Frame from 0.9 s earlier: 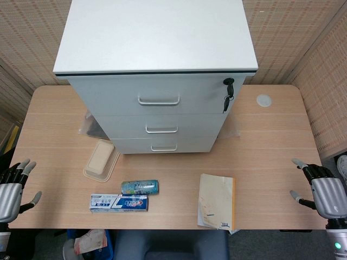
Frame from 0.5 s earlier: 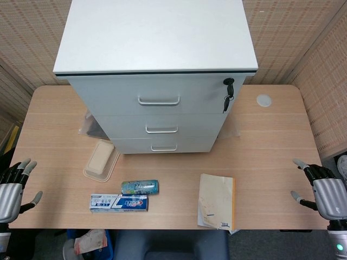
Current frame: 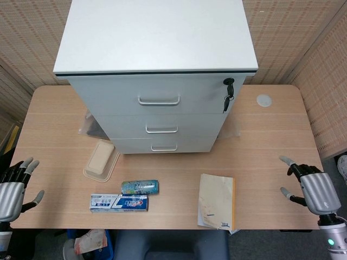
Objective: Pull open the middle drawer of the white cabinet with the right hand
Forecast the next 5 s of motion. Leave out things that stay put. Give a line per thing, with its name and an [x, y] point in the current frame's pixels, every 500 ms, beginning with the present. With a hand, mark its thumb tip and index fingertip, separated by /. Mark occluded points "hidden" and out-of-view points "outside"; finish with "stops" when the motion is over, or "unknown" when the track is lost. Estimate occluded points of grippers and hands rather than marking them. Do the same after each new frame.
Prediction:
white drawer with handle: [161, 126] [161, 126] [161, 126] [161, 126] [161, 126] [161, 126] [161, 128] [161, 130] [161, 133] [161, 136] [161, 139]
left robot hand: [43, 191]/[38, 161] [44, 190]/[39, 161] [45, 190]/[42, 160] [47, 190]/[43, 160] stops
right robot hand: [281, 188]/[280, 157] [247, 179]/[238, 151] [219, 162]/[205, 141] [199, 155]/[182, 134] [187, 151]/[171, 132] [184, 148]/[169, 130] [184, 151]/[168, 134] [187, 156]/[170, 138] [189, 160]/[171, 143] [191, 167]/[171, 150] [192, 174]/[172, 157]

